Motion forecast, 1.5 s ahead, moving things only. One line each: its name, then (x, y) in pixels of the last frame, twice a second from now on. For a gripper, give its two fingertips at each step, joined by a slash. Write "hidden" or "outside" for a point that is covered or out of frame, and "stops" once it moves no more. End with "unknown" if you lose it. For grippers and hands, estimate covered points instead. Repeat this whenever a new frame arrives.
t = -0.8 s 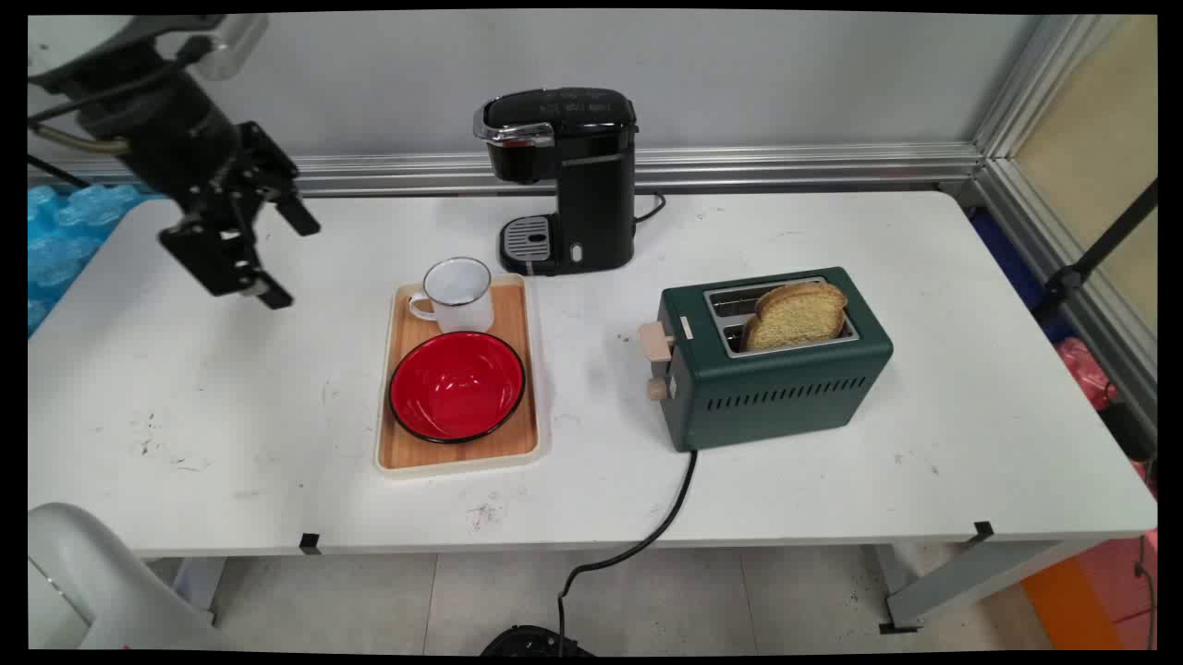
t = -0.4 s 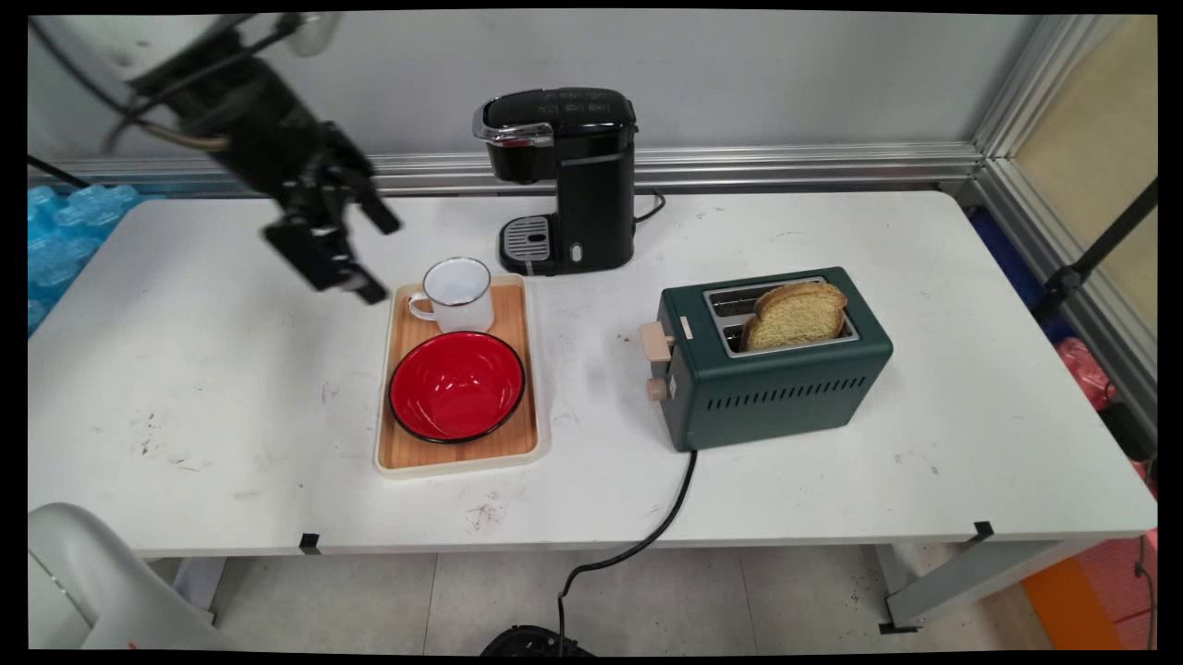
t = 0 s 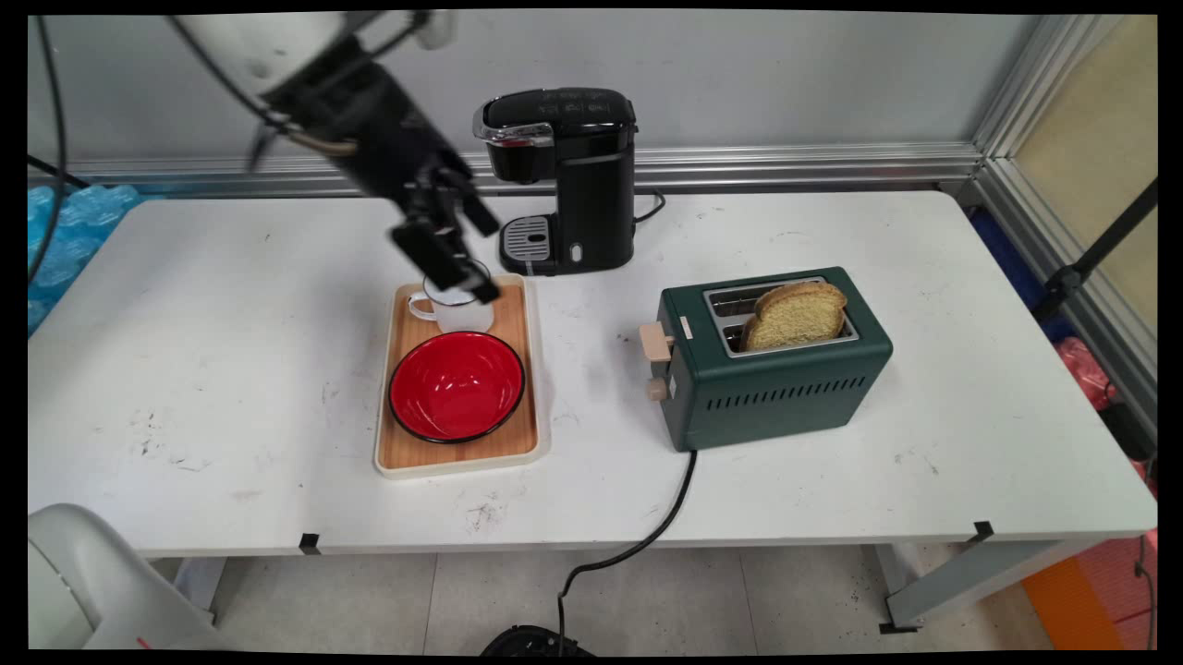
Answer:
robot gripper: (492, 297)/(494, 229) (584, 304)/(579, 252) (640, 309)/(638, 286) (655, 324)/(657, 316)

